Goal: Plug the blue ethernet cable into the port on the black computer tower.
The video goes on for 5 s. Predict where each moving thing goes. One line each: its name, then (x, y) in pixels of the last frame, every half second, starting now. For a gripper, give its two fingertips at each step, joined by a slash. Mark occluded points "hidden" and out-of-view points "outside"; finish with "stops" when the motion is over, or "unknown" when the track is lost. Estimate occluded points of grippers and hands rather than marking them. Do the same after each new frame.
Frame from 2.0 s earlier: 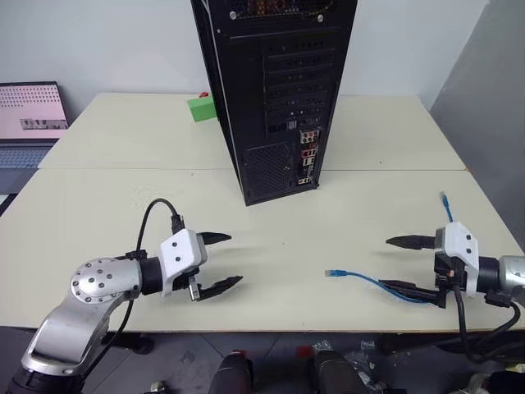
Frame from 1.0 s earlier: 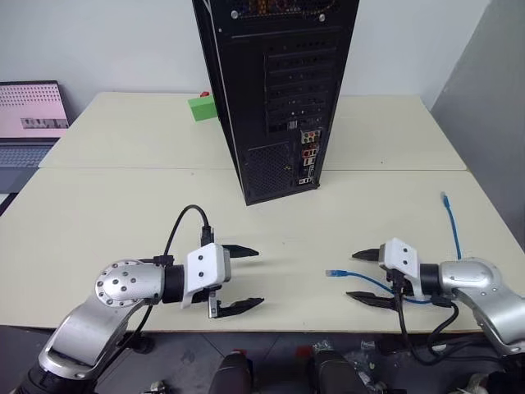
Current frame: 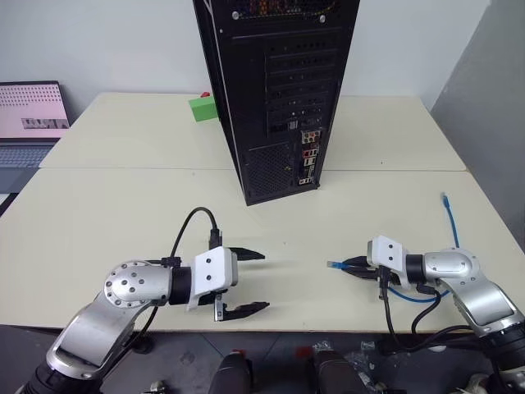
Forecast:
blue ethernet cable: (413, 263) (390, 255) (376, 256) (374, 257) (371, 257) (364, 248) (364, 242) (366, 240) (365, 241) (366, 243) (368, 232)
left gripper: (266, 257)/(270, 304) (271, 240)/(278, 282) (281, 239)/(286, 271) (285, 250)/(286, 261) (284, 255)/(284, 262) (278, 236)/(276, 244) (280, 222)/(278, 232) (284, 219)/(281, 229) (287, 218)/(285, 227) (287, 217)/(287, 231) (261, 198)/(277, 225)
right gripper: (342, 262)/(341, 268) (312, 249)/(312, 255) (294, 250)/(294, 257) (292, 252)/(292, 258) (306, 244)/(306, 268) (328, 228)/(323, 256) (311, 221)/(302, 246) (291, 218)/(283, 240) (291, 222)/(288, 229) (295, 223)/(292, 231) (308, 197)/(304, 202)

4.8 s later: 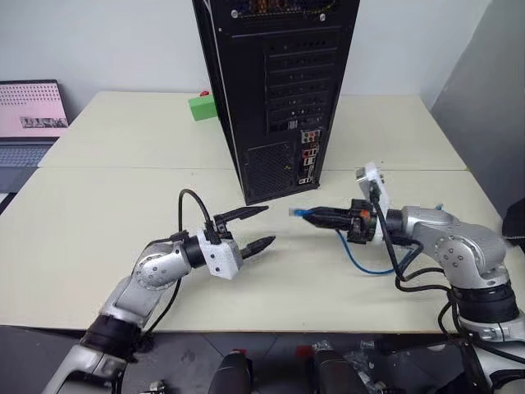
blue ethernet cable: (370, 240) (366, 222) (364, 218) (362, 215) (361, 214) (362, 213) (362, 213) (362, 214) (359, 214) (356, 213) (355, 212)
left gripper: (269, 207)/(276, 236) (249, 185)/(278, 209) (252, 179)/(281, 202) (255, 173)/(285, 195) (255, 173)/(285, 195) (255, 173)/(285, 195) (254, 174)/(284, 196) (254, 174)/(284, 196) (254, 174)/(284, 197) (254, 175)/(284, 197) (249, 176)/(277, 199)
right gripper: (305, 211)/(302, 217) (313, 176)/(308, 180) (313, 169)/(308, 172) (313, 162)/(308, 165) (311, 158)/(306, 161) (312, 158)/(307, 161) (313, 158)/(308, 161) (312, 160)/(307, 163) (309, 158)/(304, 161) (306, 155)/(301, 158) (312, 159)/(303, 168)

